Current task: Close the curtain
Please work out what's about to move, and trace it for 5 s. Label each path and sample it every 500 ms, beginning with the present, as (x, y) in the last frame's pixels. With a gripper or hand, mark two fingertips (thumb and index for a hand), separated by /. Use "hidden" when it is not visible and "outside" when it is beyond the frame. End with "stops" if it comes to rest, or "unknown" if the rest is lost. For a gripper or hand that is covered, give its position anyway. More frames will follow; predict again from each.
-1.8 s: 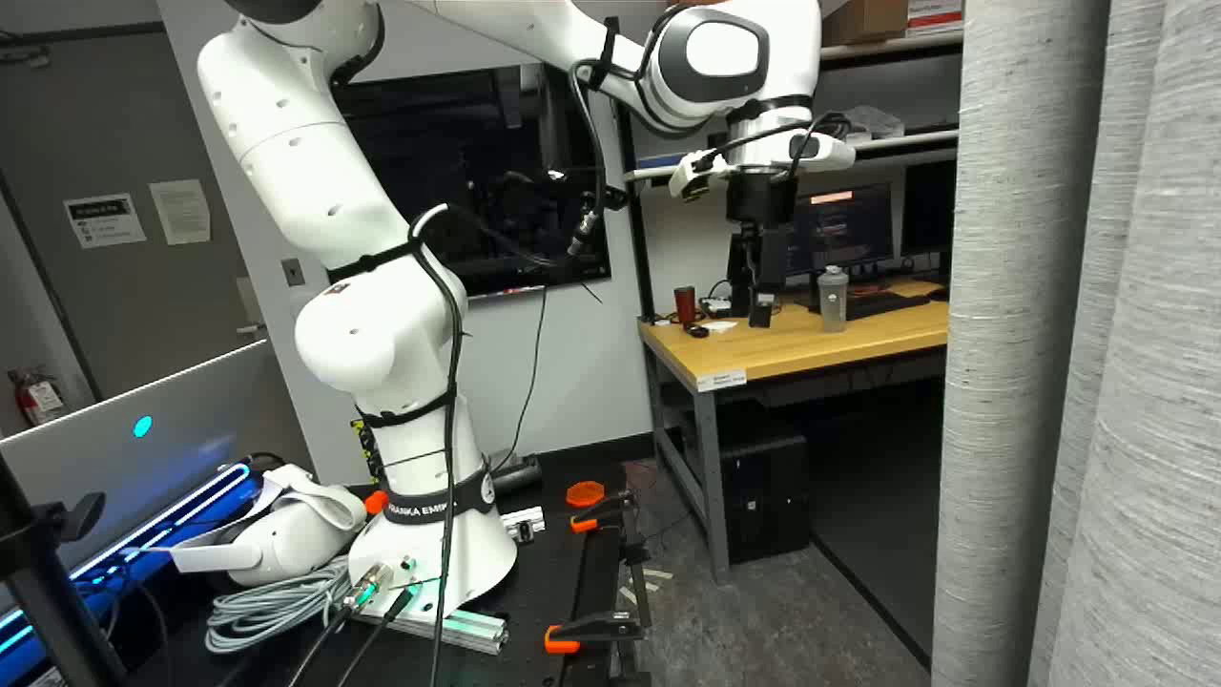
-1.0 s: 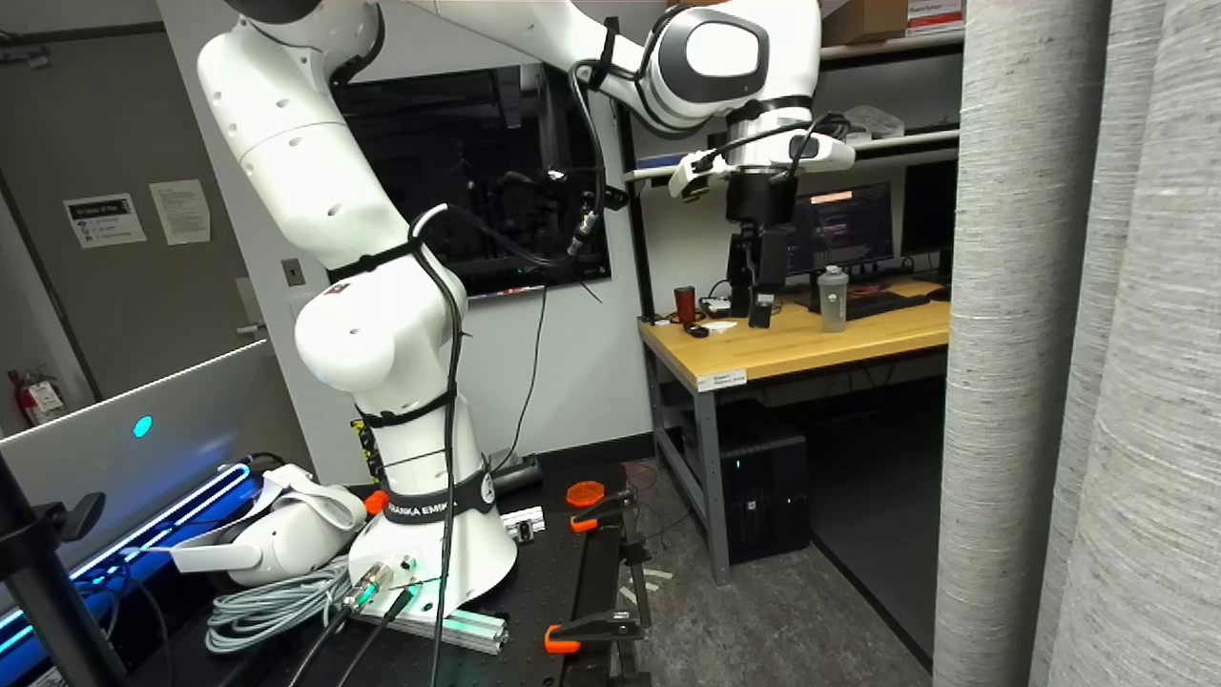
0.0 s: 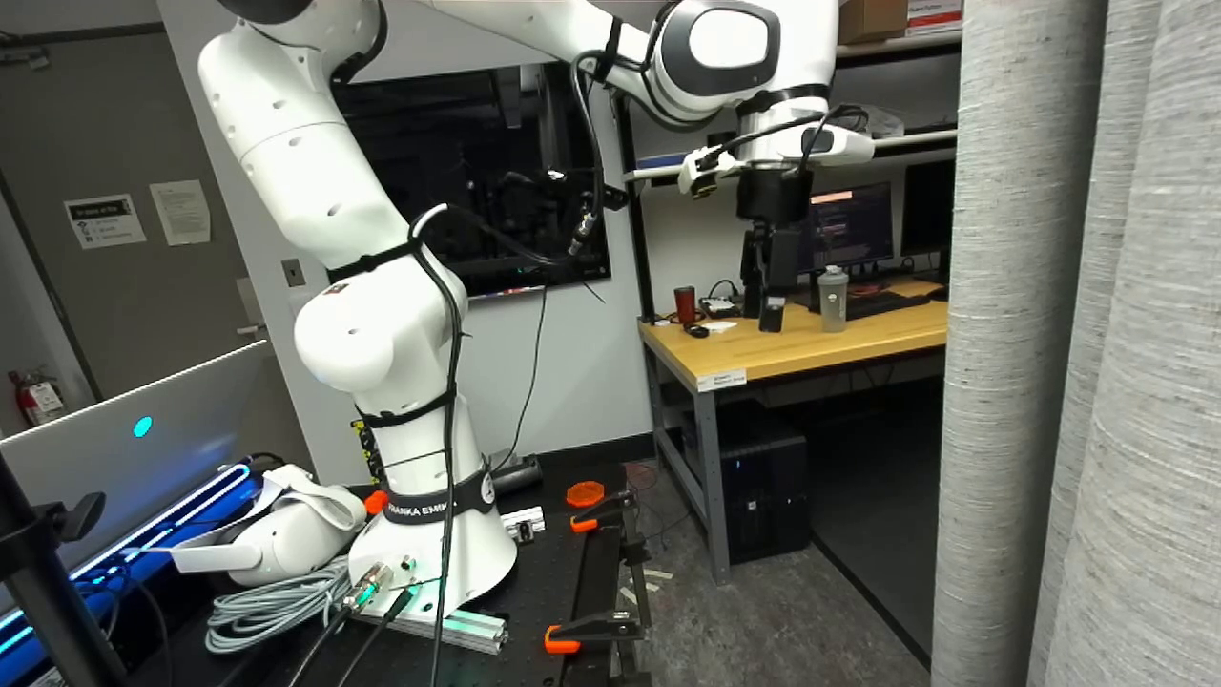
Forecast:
grey fabric curtain: (1084, 343) (1088, 343) (1091, 343) (1088, 343) (1086, 343) (1084, 343) (1088, 343) (1110, 343) (1126, 343) (1105, 343) (1054, 343)
gripper: (770, 330)/(753, 319) (825, 334)/(810, 315) (936, 249)/(905, 238) (983, 83)/(938, 100) outside outside outside outside outside outside outside

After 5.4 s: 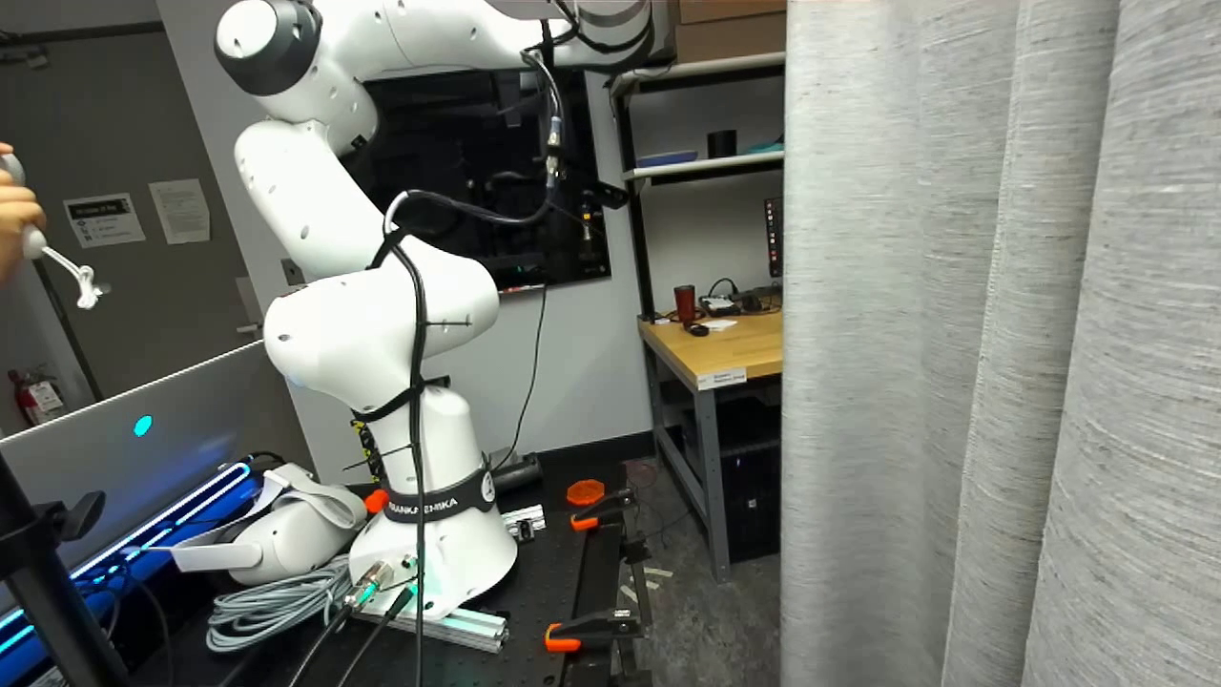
grey fabric curtain: (1002, 343) (978, 343) (970, 343) (962, 343) (954, 343) (946, 343) (943, 343) (934, 342) (926, 340) (938, 342) (954, 343)
human hand: (0, 160)/(10, 147) (20, 153)/(99, 161) (144, 181)/(196, 185) (190, 192)/(229, 195) (178, 191)/(218, 197) (166, 189)/(208, 198) (174, 188)/(211, 200) (184, 194)/(219, 211) (144, 191)/(191, 207) (48, 198)/(107, 200) outside
gripper: outside outside outside (700, 18)/(698, 18) (677, 30)/(676, 30) (680, 30)/(679, 30) (679, 31)/(678, 31) (644, 34)/(643, 34) (631, 34)/(630, 33) (675, 34)/(674, 34) (716, 30)/(715, 30)

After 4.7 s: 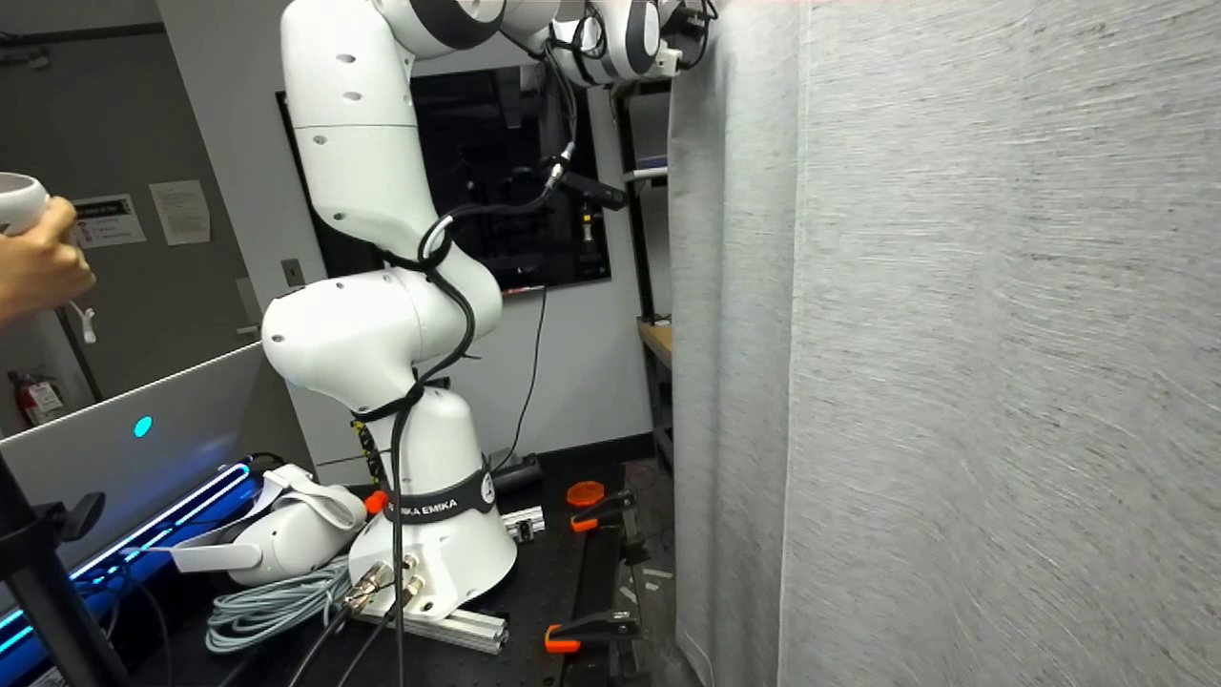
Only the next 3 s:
grey fabric curtain: (946, 343) (961, 343) (975, 343) (976, 343) (968, 343) stops
gripper: (697, 33)/(695, 32) (726, 28)/(724, 28) (746, 104)/(726, 107) (727, 147)/(690, 157) (728, 142)/(699, 152) (728, 136)/(710, 148) (717, 139)/(706, 149)

